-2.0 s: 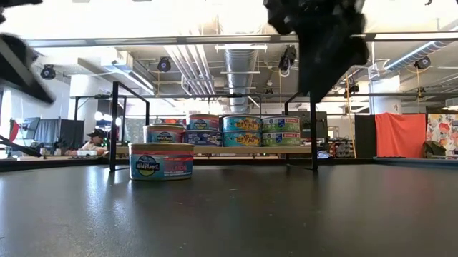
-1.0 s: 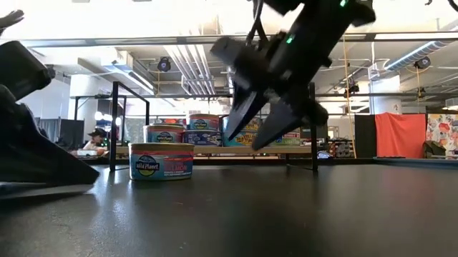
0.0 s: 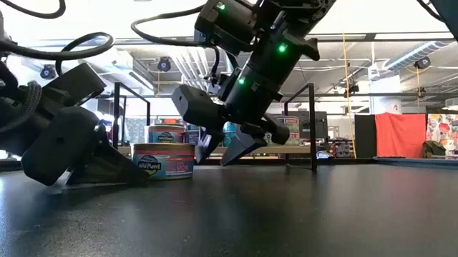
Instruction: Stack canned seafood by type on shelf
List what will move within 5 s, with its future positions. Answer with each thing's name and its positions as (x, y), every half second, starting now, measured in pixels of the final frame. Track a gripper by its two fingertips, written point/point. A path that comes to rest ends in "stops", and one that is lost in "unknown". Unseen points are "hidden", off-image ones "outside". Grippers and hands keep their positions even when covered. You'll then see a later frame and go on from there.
pink and blue salmon can: (162, 161) (162, 161) (163, 160) (168, 156) (177, 161) (163, 118) (157, 99) (159, 104) (162, 106) (165, 109) (166, 111)
left gripper: (149, 181)/(133, 170) (154, 182)/(139, 170) (165, 179)/(148, 168) (182, 175)/(156, 166) (195, 176)/(166, 168) (181, 132)/(142, 128) (175, 111)/(132, 111) (178, 112)/(139, 116) (182, 113)/(142, 119) (185, 116)/(147, 122) (185, 117)/(147, 123)
right gripper: (198, 163)/(222, 166) (195, 168)/(219, 172) (195, 170)/(220, 175) (198, 171)/(222, 175) (209, 163)/(240, 168) (208, 75)/(230, 94) (198, 42)/(212, 61) (184, 59)/(191, 66) (176, 74)/(180, 77) (175, 84)/(179, 87) (175, 93)/(179, 96)

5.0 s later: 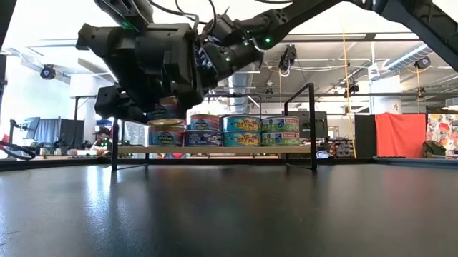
left gripper: (185, 117)/(147, 123) (184, 119)/(147, 124) (183, 122)/(147, 126) (184, 122)/(146, 126) (181, 116)/(143, 119) (176, 99)/(138, 99) (170, 81)/(133, 78) (165, 67)/(129, 62) outside outside outside
right gripper: (175, 93)/(179, 96) (175, 96)/(178, 98) (175, 99)/(177, 101) (175, 99)/(177, 101) (175, 98)/(177, 101) (174, 98)/(177, 100) (174, 98)/(177, 100) (175, 98)/(178, 101) (183, 101)/(186, 103) (187, 106)/(190, 108) (176, 112)/(180, 114)

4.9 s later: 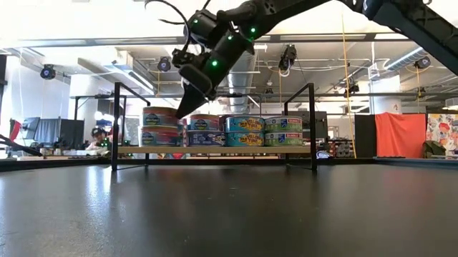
dark blue albacore tuna can: hidden hidden hidden hidden hidden hidden hidden hidden hidden (14, 173) (49, 176)
right gripper: (175, 116)/(179, 119) (180, 92)/(183, 95) (178, 51)/(182, 55) (177, 23)/(181, 27) (178, 15)/(181, 19) (179, 16)/(183, 20) (180, 17)/(184, 22) (180, 17)/(184, 22) (180, 17)/(184, 22) (187, 18)/(191, 23) (190, 7)/(195, 12)

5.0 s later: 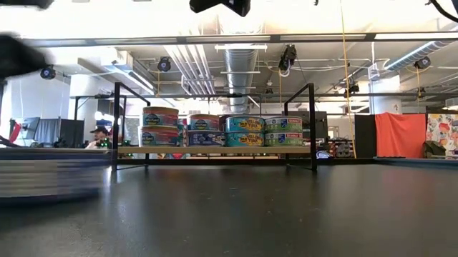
dark blue albacore tuna can: (49, 176) (168, 176) (168, 176) (168, 176) (167, 175) (166, 174) (165, 173) (164, 172) (164, 171) (171, 171) (170, 170)
left gripper: (44, 64)/(47, 57) (76, 86)/(82, 82) (112, 158)/(117, 153) (135, 160)/(142, 154) (113, 166)/(129, 159) (91, 172)/(117, 163) (74, 177)/(107, 166) (79, 181)/(109, 167) (84, 185)/(110, 168) (114, 181)/(132, 165) (91, 182)/(113, 167)
right gripper: (190, 7)/(195, 12) (238, 56)/(243, 59) (245, 117)/(255, 123) (249, 157)/(260, 163) (245, 163)/(256, 169) (242, 170)/(251, 174) (238, 173)/(247, 178) (233, 166)/(241, 171) (229, 159)/(236, 163) (213, 166)/(233, 166) (214, 158)/(230, 160)

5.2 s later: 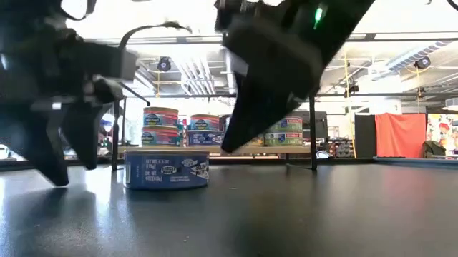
dark blue albacore tuna can: (166, 168) (166, 168) (166, 168) (147, 168) (129, 168) (146, 156) (190, 81) (197, 94) (200, 101) (203, 109) (203, 113)
left gripper: (63, 185)/(92, 169) (92, 185)/(109, 168) (127, 182)/(136, 168) (125, 176)/(134, 167) (122, 170)/(132, 166) (143, 114)/(150, 111) (143, 56)/(147, 46) (172, 56)/(180, 47) (185, 66)/(191, 59) (198, 75)/(202, 71) (204, 80)/(208, 76)
right gripper: (222, 148)/(229, 153) (179, 170)/(226, 160) (160, 193)/(210, 178) (127, 190)/(182, 178) (94, 188)/(154, 177) (120, 173)/(169, 164) (171, 95)/(209, 89) (182, 104)/(213, 94) (190, 110)/(217, 101) (197, 115)/(220, 108) (198, 117)/(220, 111)

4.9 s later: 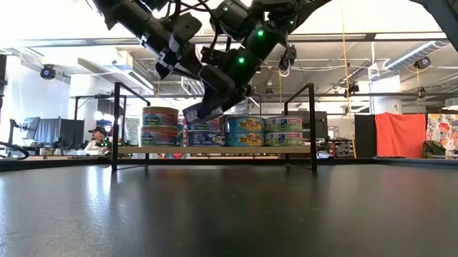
dark blue albacore tuna can: (203, 112) (204, 115) (205, 118) (206, 122) stops
left gripper: (203, 81)/(208, 77) (206, 76)/(210, 72) (205, 71)/(208, 67) (201, 65)/(204, 62) (192, 47)/(195, 44) (185, 43)/(188, 39) (180, 49)/(184, 45) (180, 49)/(183, 46) (177, 37)/(180, 33) (170, 41)/(173, 37) (173, 48)/(176, 43)
right gripper: (198, 118)/(220, 111) (198, 116)/(219, 110) (201, 111)/(220, 107) (205, 103)/(221, 102) (205, 96)/(218, 95) (205, 101)/(225, 97) (198, 110)/(217, 109) (190, 115)/(210, 114) (200, 74)/(220, 79) (227, 26)/(242, 45) (253, 6)/(259, 39)

